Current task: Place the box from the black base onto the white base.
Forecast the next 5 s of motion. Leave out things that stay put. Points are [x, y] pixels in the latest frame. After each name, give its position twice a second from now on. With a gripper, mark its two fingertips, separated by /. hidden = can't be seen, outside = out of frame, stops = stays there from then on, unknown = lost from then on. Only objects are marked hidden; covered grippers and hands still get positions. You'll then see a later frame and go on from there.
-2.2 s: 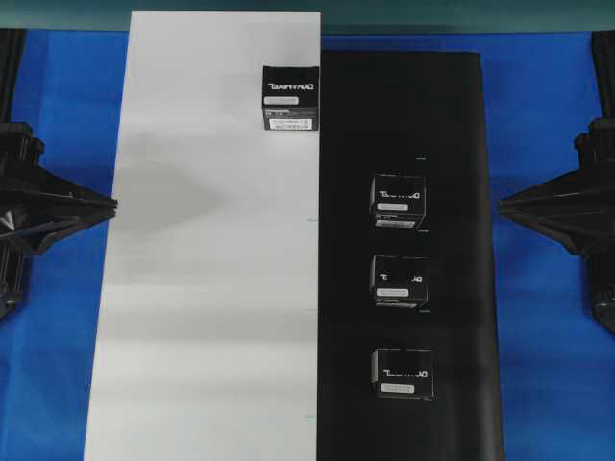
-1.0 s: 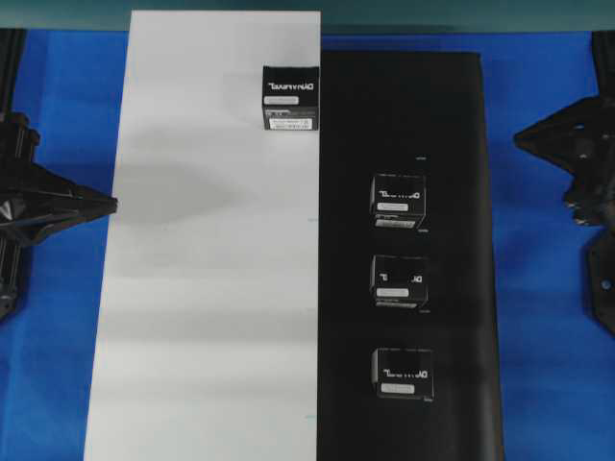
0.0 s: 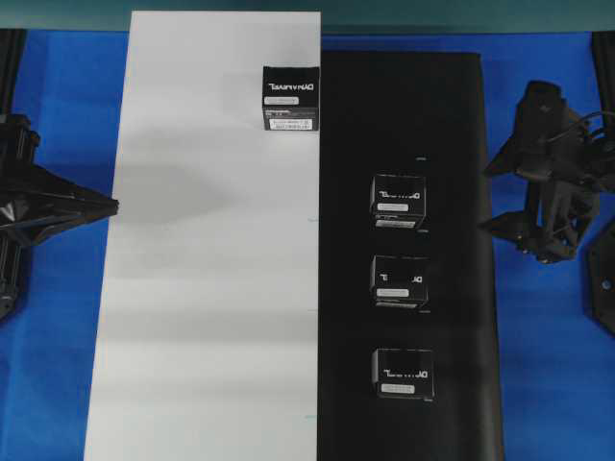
robot's right gripper: [475, 234]/[484, 170] [446, 246]/[443, 183] [424, 232]/[423, 171] [395, 234]/[395, 174] [390, 235]/[392, 175] [391, 237]/[394, 177] [394, 230]/[396, 184] [395, 222]/[398, 176] [404, 233]/[406, 188] [402, 228]/[404, 193] [405, 224]/[404, 189]

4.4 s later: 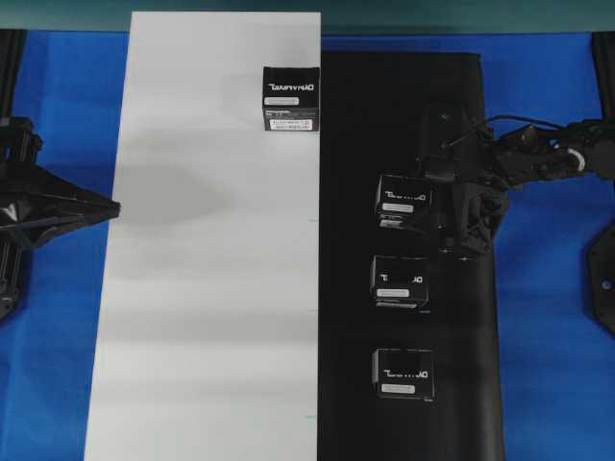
black Dynamixel box: [404, 202] [395, 193] [387, 184] [346, 183] [311, 178] [296, 185] [287, 190] stops
robot's right gripper: [402, 228]/[404, 193] [404, 224]/[404, 190] [392, 210]/[389, 173] [353, 212]/[348, 172] [313, 204]/[313, 165] [294, 217]/[297, 177] [289, 217]/[292, 177] [288, 217]/[291, 178] [283, 231]/[290, 161] [282, 225]/[290, 155] [317, 204]/[324, 127]

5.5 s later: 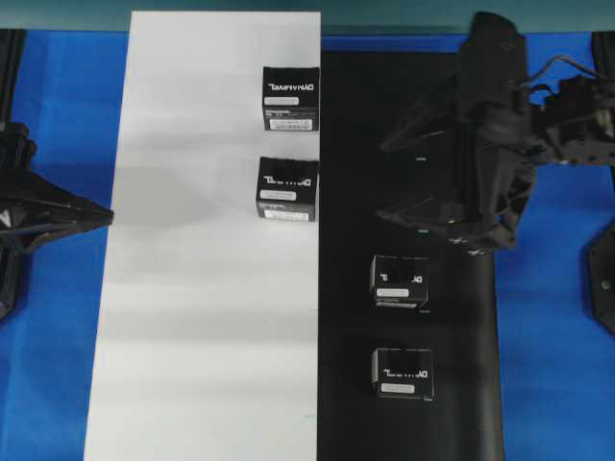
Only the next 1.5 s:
robot's right gripper: [382, 217]/[385, 139] [427, 233]/[427, 154] [455, 245]/[453, 167] [475, 235]/[474, 158]

